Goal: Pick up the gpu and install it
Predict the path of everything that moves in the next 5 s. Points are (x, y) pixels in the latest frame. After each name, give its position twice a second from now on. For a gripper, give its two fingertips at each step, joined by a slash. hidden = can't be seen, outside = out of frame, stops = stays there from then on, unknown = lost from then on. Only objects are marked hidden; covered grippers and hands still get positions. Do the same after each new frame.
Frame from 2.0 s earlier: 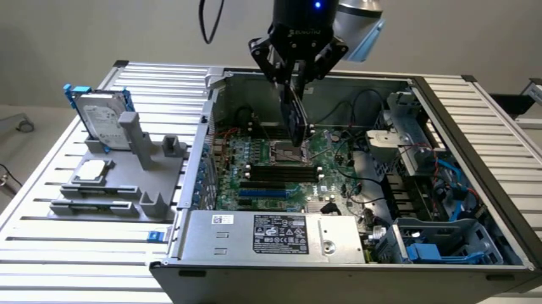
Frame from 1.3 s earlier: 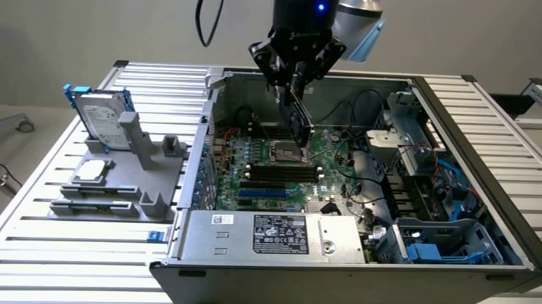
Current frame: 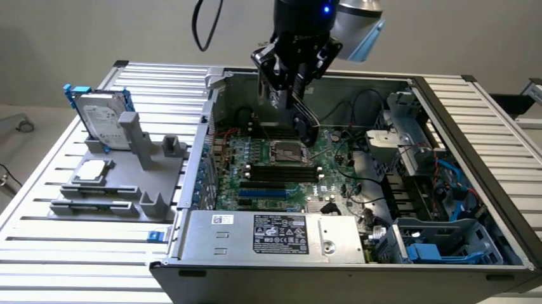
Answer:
gripper: (294, 101)/(285, 104) (294, 102)/(286, 105) (294, 102)/(286, 106) (294, 103)/(286, 107) (293, 104)/(286, 109) (292, 105)/(286, 110) (291, 106)/(287, 111) (291, 107)/(287, 113) (290, 108)/(287, 114) stops

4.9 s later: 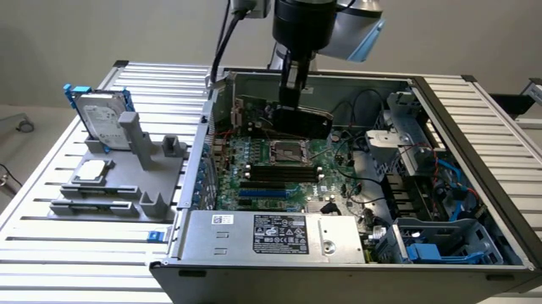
black graphics card: (283, 117) (283, 118) (283, 122) (283, 126) (280, 131) (278, 137) (276, 142) (275, 145) (274, 148) (273, 150) (271, 154)
gripper: (289, 110)/(287, 117) (288, 111)/(288, 118) (288, 113)/(288, 120) (288, 119)/(288, 126) (287, 125)/(288, 132) (284, 130)/(284, 137) (281, 135)/(281, 142) (280, 139)/(280, 147) (280, 139)/(280, 147) (279, 142)/(280, 149) (278, 145)/(278, 153)

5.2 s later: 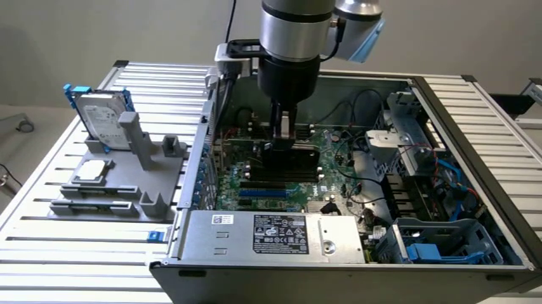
black graphics card: (270, 155) (269, 158) (269, 161) (268, 163) (268, 165) (267, 166) (266, 167) (265, 168) stops
gripper: (277, 147)/(277, 154) (275, 149)/(276, 157) (275, 152)/(275, 159) (274, 153)/(275, 161) (274, 156)/(274, 163) (273, 158)/(273, 165) (272, 159)/(272, 166) (271, 159)/(272, 167) stops

